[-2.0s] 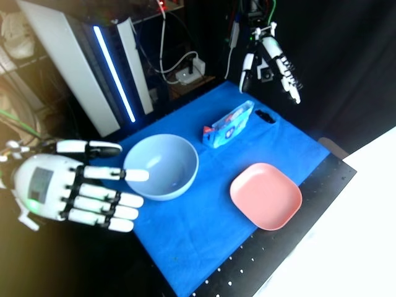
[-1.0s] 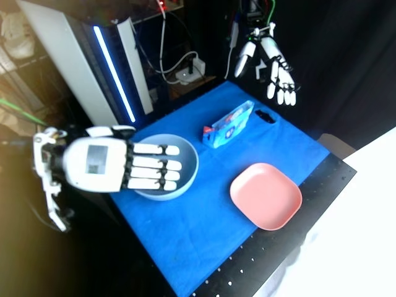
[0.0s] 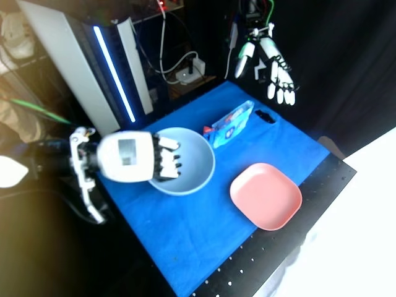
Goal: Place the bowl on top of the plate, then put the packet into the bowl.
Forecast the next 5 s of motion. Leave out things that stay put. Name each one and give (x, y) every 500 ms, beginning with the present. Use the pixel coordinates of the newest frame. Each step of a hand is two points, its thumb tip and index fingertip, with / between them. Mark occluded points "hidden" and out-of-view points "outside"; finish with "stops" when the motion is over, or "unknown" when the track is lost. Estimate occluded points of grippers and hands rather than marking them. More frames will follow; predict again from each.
light blue bowl: (179, 161) (174, 179) (218, 179) (236, 174) (247, 179) (258, 184) (268, 187) (279, 186) (280, 186) (277, 186) (273, 186)
left robot hand: (158, 145)/(177, 147) (163, 145)/(185, 152) (201, 140)/(223, 140) (226, 135)/(244, 139) (234, 144)/(251, 150) (241, 152)/(259, 161) (248, 158)/(266, 166) (254, 157)/(275, 163) (254, 157)/(274, 163) (249, 158)/(269, 165) (244, 158)/(263, 167)

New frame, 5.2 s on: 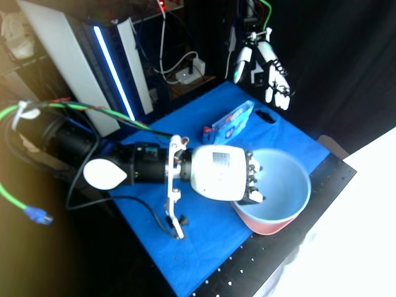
light blue bowl: (271, 186) (271, 187) (271, 189) (270, 189) (270, 189) (270, 189) (270, 189) (270, 189) (271, 190) (271, 195) (271, 195)
blue tissue packet: (228, 125) (228, 125) (228, 125) (229, 125) (231, 126) (243, 118) (261, 116) (271, 139) (277, 167) (270, 181) (270, 181)
left robot hand: (243, 158)/(260, 168) (233, 150)/(271, 159) (224, 142)/(282, 151) (206, 135)/(269, 144) (175, 132)/(219, 141) (160, 133)/(196, 148) (160, 134)/(194, 151) (161, 136)/(195, 153) (162, 137)/(197, 155) (161, 135)/(195, 155) (149, 134)/(179, 156)
right robot hand: (235, 82)/(268, 102) (235, 83)/(268, 102) (235, 84)/(268, 103) (235, 90)/(262, 108) (237, 105)/(247, 121) (249, 102)/(252, 117) (264, 94)/(267, 109) (273, 114)/(281, 131) (277, 138)/(300, 160) (257, 122)/(317, 147) (246, 80)/(308, 80)

